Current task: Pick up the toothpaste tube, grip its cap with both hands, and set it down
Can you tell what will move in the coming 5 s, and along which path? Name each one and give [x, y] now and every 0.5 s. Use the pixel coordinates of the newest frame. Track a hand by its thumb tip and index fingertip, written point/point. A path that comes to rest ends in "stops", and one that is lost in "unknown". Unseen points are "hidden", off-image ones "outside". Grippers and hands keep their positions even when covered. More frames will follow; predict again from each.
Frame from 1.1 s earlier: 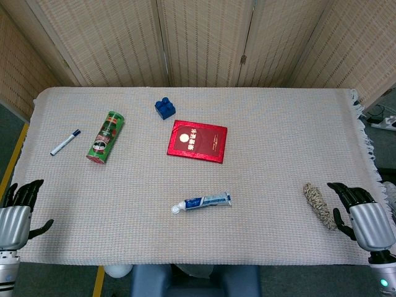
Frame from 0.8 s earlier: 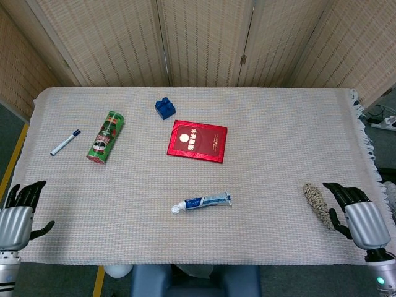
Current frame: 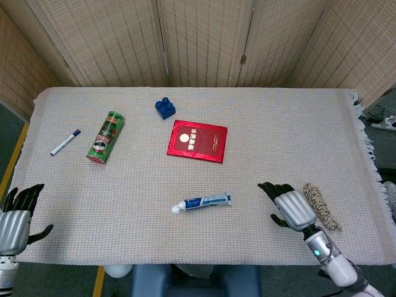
blue and white toothpaste tube: [203, 202] [203, 202] [203, 202] [200, 203] [191, 202] [182, 201] [171, 206] [166, 213] [166, 215] [168, 220] [168, 217]
left robot hand: [53, 225]/[43, 185] [49, 226]/[38, 186] [48, 225]/[38, 185] [49, 224]/[39, 184] [66, 213]/[59, 173] [102, 206]/[100, 165] [127, 209]/[128, 170] [141, 214]/[145, 174] [146, 215]/[150, 176] [147, 215]/[152, 177] [139, 215]/[141, 170]
right robot hand: [272, 215]/[258, 184] [225, 210]/[207, 186] [209, 208]/[196, 191] [204, 208]/[195, 194] [196, 208]/[191, 196] [187, 208]/[185, 196] [176, 213]/[174, 199] [171, 220]/[169, 207] [171, 223]/[169, 209] stops

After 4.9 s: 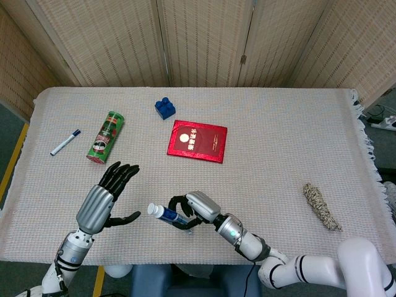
blue and white toothpaste tube: [170, 216] [158, 221] [154, 219] [153, 218] [152, 217] [152, 218] [161, 215] [180, 210] [186, 209] stops
left robot hand: [140, 213]/[139, 169] [137, 223]/[151, 173] [155, 226]/[168, 178] [159, 226]/[170, 179] [160, 226]/[172, 182] [161, 227]/[172, 184] [151, 219]/[157, 176] [140, 212]/[142, 169] [130, 206]/[129, 164] [105, 196]/[94, 154] [58, 197]/[43, 154]
right robot hand: [173, 223]/[171, 210] [161, 228]/[160, 213] [157, 226]/[154, 212] [156, 226]/[152, 211] [156, 227]/[151, 210] [156, 228]/[151, 210] [164, 222]/[160, 208] [181, 215]/[176, 203] [192, 210]/[177, 188] [223, 189]/[209, 172] [295, 183]/[283, 163]

